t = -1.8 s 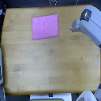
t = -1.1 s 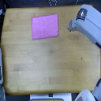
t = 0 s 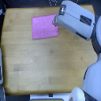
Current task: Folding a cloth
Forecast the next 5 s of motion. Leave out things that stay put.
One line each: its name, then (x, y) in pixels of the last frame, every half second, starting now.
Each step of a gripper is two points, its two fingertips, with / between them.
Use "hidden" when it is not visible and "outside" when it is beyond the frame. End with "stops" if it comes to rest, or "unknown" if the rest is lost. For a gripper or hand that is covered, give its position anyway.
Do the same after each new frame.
pink cloth: (45, 27) (45, 27) (45, 27) (45, 27) (46, 27) (46, 27) (46, 27) (46, 27) (46, 27) (45, 27) (42, 27)
robot gripper: (56, 26)/(64, 26) (53, 24)/(61, 23) (53, 23)/(61, 23) (54, 23)/(62, 23) (55, 25)/(62, 24) (56, 25)/(60, 25) (56, 25)/(58, 24) (56, 24)/(58, 23) (56, 23)/(57, 23) (54, 22)/(55, 21) (48, 23)/(49, 23)

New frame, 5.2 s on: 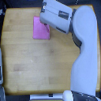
pink cloth: (42, 27) (41, 27) (40, 28) (39, 28) (39, 28) (38, 28) stops
robot gripper: (45, 25)/(46, 24) (41, 24)/(42, 24) (38, 25)/(39, 25) (35, 26)/(36, 26) (34, 27)/(35, 27) (32, 27)/(35, 27) (31, 26)/(36, 26) (30, 23)/(37, 23) (29, 11)/(38, 12) (34, 3)/(44, 3) outside

